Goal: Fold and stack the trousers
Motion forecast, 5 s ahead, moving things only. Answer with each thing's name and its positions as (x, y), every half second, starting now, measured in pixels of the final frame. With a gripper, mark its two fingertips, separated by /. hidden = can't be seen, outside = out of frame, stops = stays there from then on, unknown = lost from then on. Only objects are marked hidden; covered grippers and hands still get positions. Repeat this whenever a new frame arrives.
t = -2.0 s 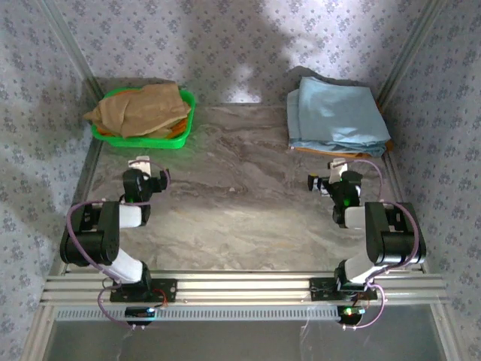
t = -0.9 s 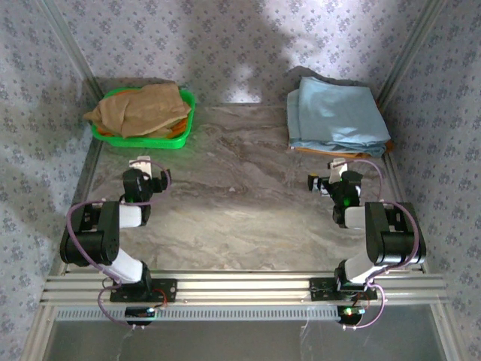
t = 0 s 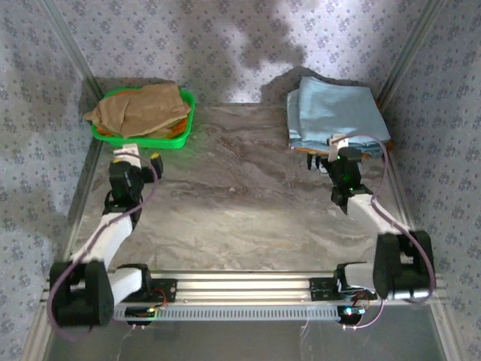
tan trousers: (140, 111) (140, 111) (140, 111) (140, 111) (139, 111) (137, 108) (156, 99) (209, 116) (217, 212) (219, 232) (219, 232)
robot's left gripper: (126, 160)/(154, 156) (104, 172)/(124, 152) (130, 137)/(153, 126) (142, 130)/(165, 129) (156, 126)/(163, 127) (150, 110)/(151, 110) (146, 71)/(147, 71) (195, 76)/(197, 76) (184, 211)/(204, 214) (218, 178)/(246, 191) (255, 195)/(265, 219)
robot's right gripper: (314, 153)/(341, 151) (322, 144)/(345, 155) (307, 157)/(329, 167) (300, 161)/(322, 171) (293, 163)/(313, 171) (294, 162)/(312, 170) (299, 159)/(317, 167) (311, 157)/(328, 166) (325, 158)/(342, 169) (316, 173)/(333, 184) (325, 177)/(342, 192)

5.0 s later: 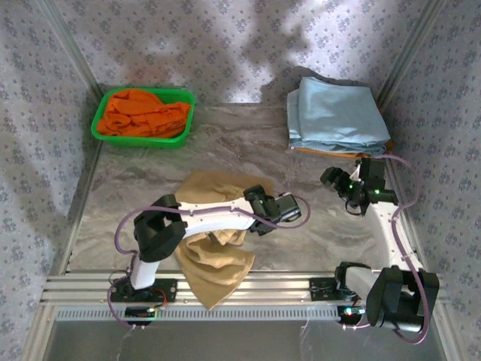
tan trousers: (219, 232) (219, 232) (218, 232) (214, 219) (198, 224) (198, 224) (198, 224) (198, 224) (212, 219) (225, 214) (233, 211)
robot's left gripper: (254, 194)/(265, 219) (265, 205)/(267, 216) (269, 198)/(269, 198) (199, 135)/(200, 136) (98, 162)/(122, 147) (146, 195)/(168, 184) (153, 228)/(170, 216) (154, 212)/(154, 212) (128, 205)/(128, 205) (120, 218)/(124, 214) (150, 205)/(167, 194)
robot's right gripper: (325, 177)/(342, 191) (329, 178)/(344, 193) (329, 178)/(344, 192) (307, 179)/(323, 190) (276, 177)/(295, 183) (243, 203)/(258, 202) (237, 204)/(245, 203) (246, 188)/(247, 188) (276, 154)/(276, 154) (275, 138)/(290, 138) (260, 196)/(273, 194)

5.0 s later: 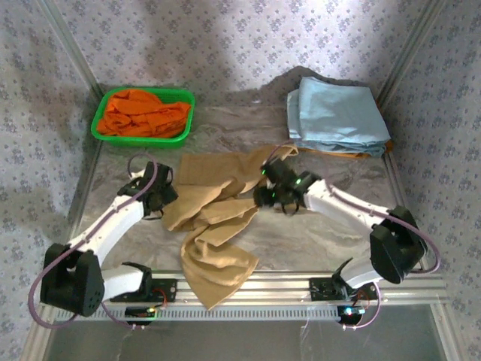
tan trousers: (233, 211) (233, 211) (237, 209) (240, 207) (236, 207) (231, 208) (227, 208) (225, 208) (225, 207) (225, 204) (226, 200)
robot's left gripper: (150, 205)/(168, 194) (153, 209)/(170, 197) (158, 210)/(160, 208) (146, 210)/(146, 210) (129, 217)/(129, 216) (112, 211)/(112, 211) (101, 212)/(101, 212) (103, 209)/(103, 209) stops
robot's right gripper: (259, 198)/(272, 196) (245, 260)/(257, 253) (267, 242)/(267, 242) (322, 212)/(322, 212) (311, 201)/(322, 204) (287, 236)/(297, 238) (314, 227)/(322, 233) (275, 191)/(288, 192) (279, 196)/(279, 196) (290, 163)/(291, 163) (315, 97)/(316, 97)

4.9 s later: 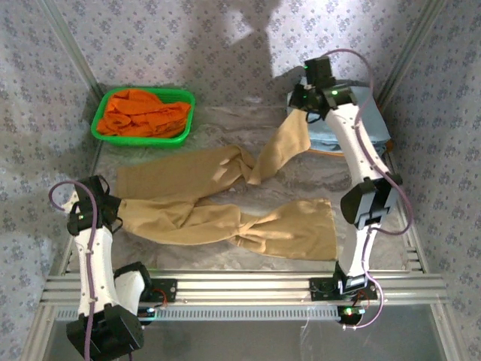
tan trousers: (225, 199) (231, 202) (224, 206) (224, 206) (219, 210) (216, 212) (215, 211) (210, 209) (208, 209) (207, 209) (203, 201)
robot's left gripper: (106, 210)/(107, 210) (106, 212)/(108, 207) (120, 196)/(132, 178) (162, 200)/(174, 188) (141, 205)/(148, 191) (140, 201)/(152, 185) (160, 203)/(173, 189) (148, 196)/(160, 181) (153, 191)/(170, 175) (158, 211)/(178, 197) (162, 207)/(182, 196)
robot's right gripper: (300, 100)/(301, 100) (365, 149)/(369, 153) (335, 166)/(344, 174) (286, 190)/(287, 190) (275, 202)/(275, 202) (296, 187)/(298, 188) (324, 190)/(325, 191) (313, 184)/(314, 184) (316, 202)/(329, 209) (316, 218)/(317, 219) (328, 184)/(328, 185)

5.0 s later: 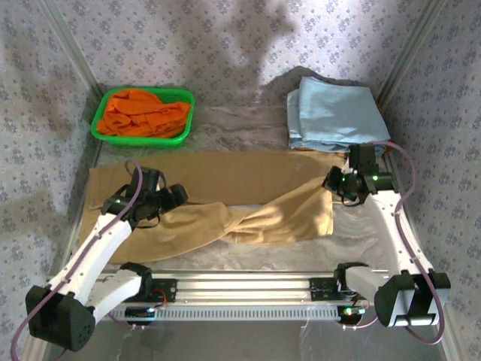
robot's left gripper: (162, 207)/(182, 196) (163, 206)/(184, 195) (167, 209)/(185, 199) (168, 212)/(185, 203) (168, 218)/(186, 208) (169, 218)/(187, 207) (166, 219)/(184, 209) (163, 215)/(182, 204) (184, 224)/(203, 218) (188, 233)/(207, 226) (190, 247)/(210, 244)
robot's right gripper: (328, 184)/(328, 184) (314, 117)/(315, 117) (347, 189)/(362, 202) (318, 185)/(328, 194) (309, 188)/(316, 200) (290, 195)/(296, 204) (289, 192)/(289, 193) (308, 237)/(308, 237) (316, 223)/(316, 224) (323, 221)/(334, 234) (322, 227)/(324, 231)

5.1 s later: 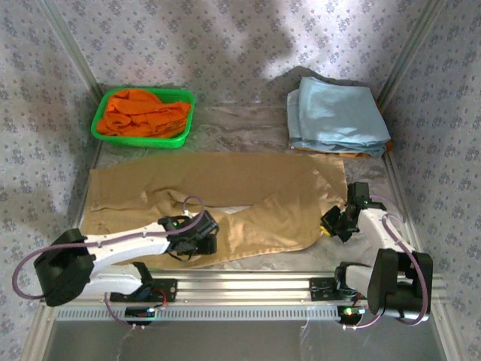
tan trousers: (207, 207) (205, 205) (210, 206) (214, 208) (219, 210) (220, 211) (222, 212) stops
robot's left gripper: (191, 248)/(210, 246) (197, 245)/(197, 245) (185, 249)/(198, 248) (165, 230)/(184, 222) (156, 220)/(172, 206) (156, 213)/(171, 198) (153, 217)/(171, 198) (152, 220)/(170, 201) (146, 224)/(164, 203) (135, 223)/(151, 201) (141, 204)/(158, 184)
robot's right gripper: (323, 228)/(323, 228) (334, 216)/(334, 216) (326, 237)/(334, 246) (330, 218)/(330, 219) (345, 227)/(345, 227) (348, 238)/(349, 239) (319, 211)/(320, 211) (329, 222)/(329, 222) (333, 218)/(333, 219) (331, 194)/(332, 194) (336, 185)/(336, 186)

